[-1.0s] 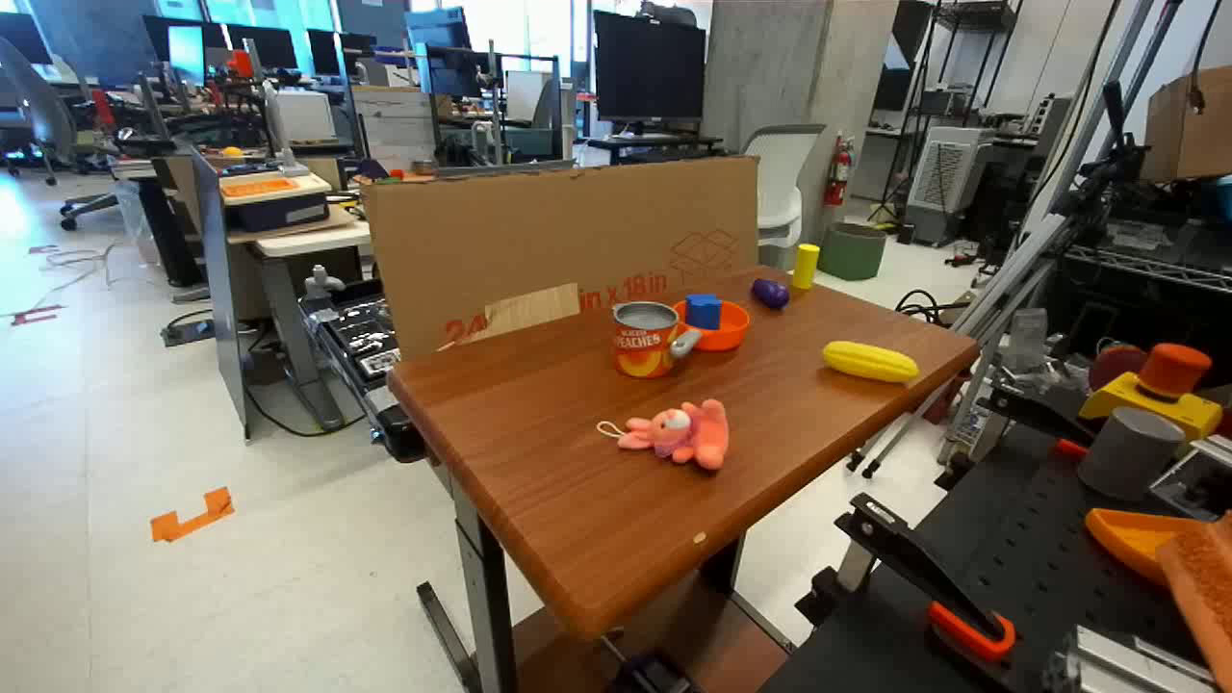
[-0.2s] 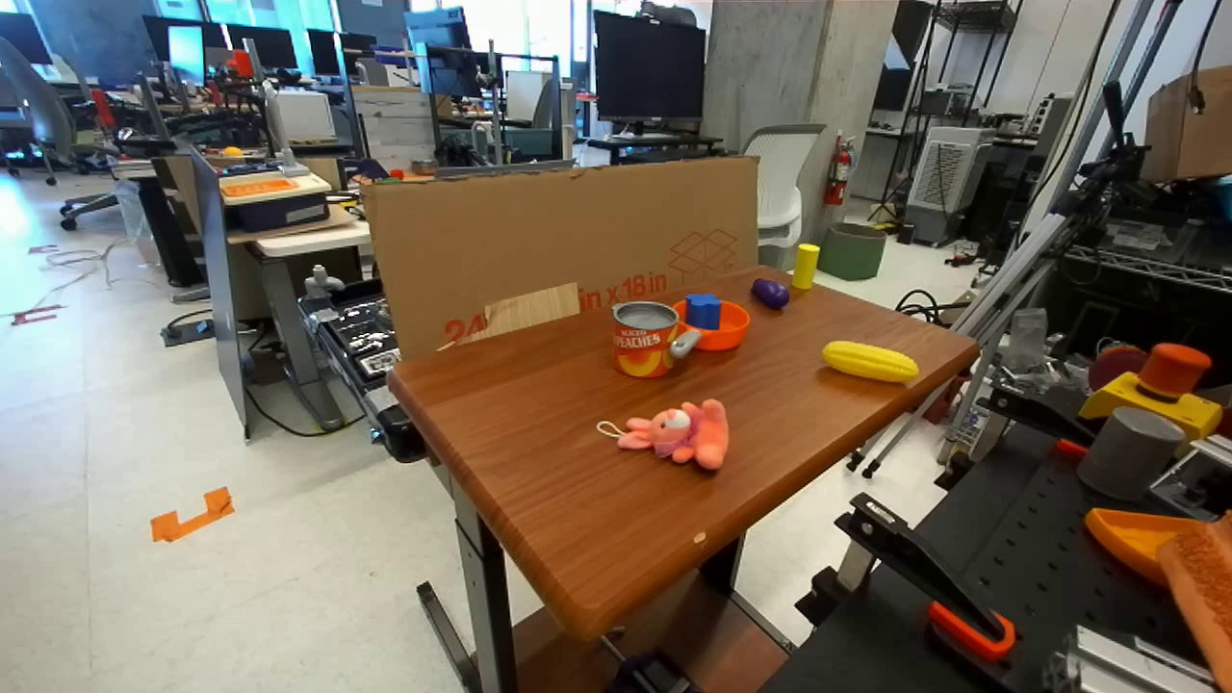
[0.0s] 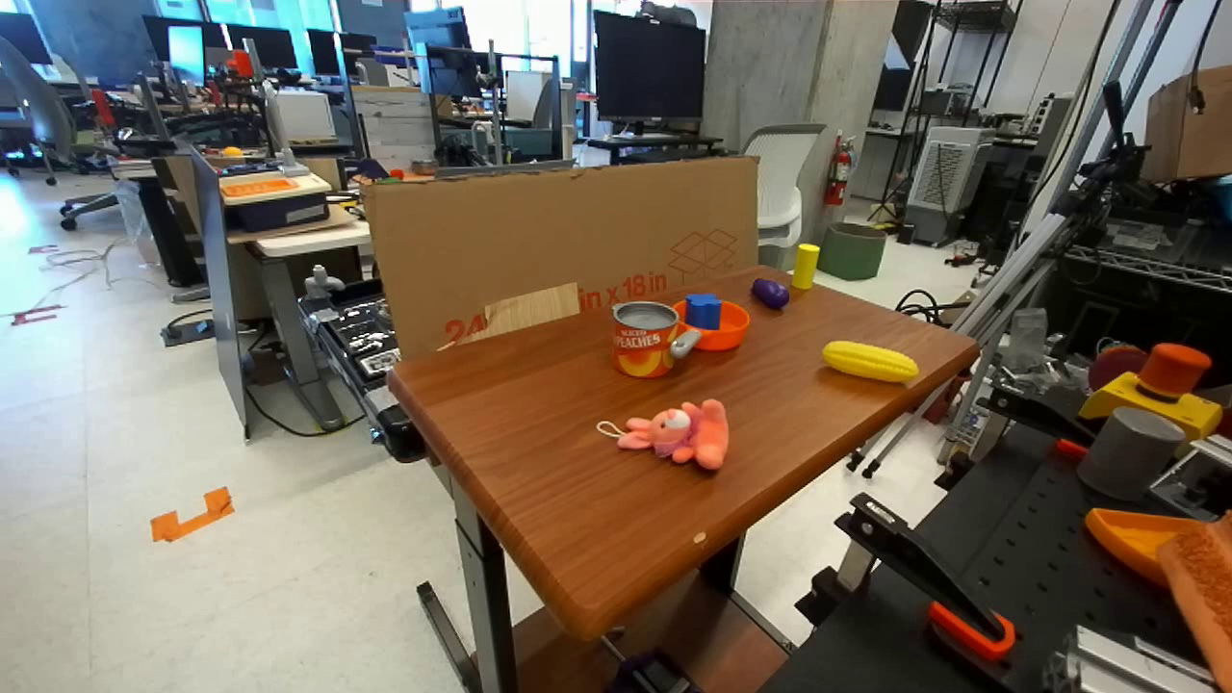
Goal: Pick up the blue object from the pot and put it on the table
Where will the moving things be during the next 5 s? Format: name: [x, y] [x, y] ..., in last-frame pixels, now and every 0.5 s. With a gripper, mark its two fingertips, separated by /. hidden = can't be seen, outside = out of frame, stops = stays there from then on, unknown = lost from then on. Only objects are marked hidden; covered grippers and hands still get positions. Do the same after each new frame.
blue block: [703, 312] [703, 312] [703, 312] [703, 312] [703, 312] [703, 312] [703, 312] [703, 312] [702, 313] [701, 314] [760, 293]
gripper: outside outside [856, 119]/[786, 117] [755, 187]/[681, 172] [730, 232]/[657, 218] [750, 276]/[678, 270] [743, 296]/[669, 295] [730, 303]/[671, 302] [712, 308]/[681, 308] [714, 310]/[682, 311] [741, 242]/[709, 242]

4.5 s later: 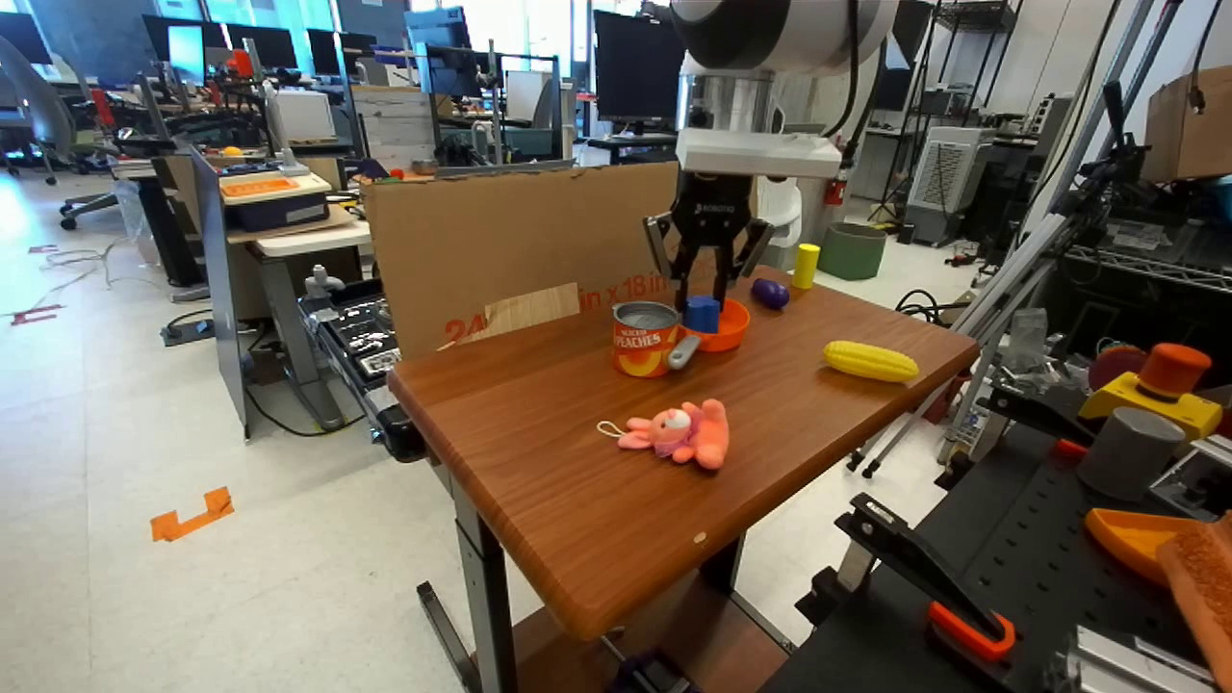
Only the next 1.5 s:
blue block: [701, 314] [764, 291] [827, 269] [886, 248]
gripper: [715, 309]/[683, 310] [745, 236]/[713, 236] [821, 207]/[790, 206] [901, 244]/[872, 247]

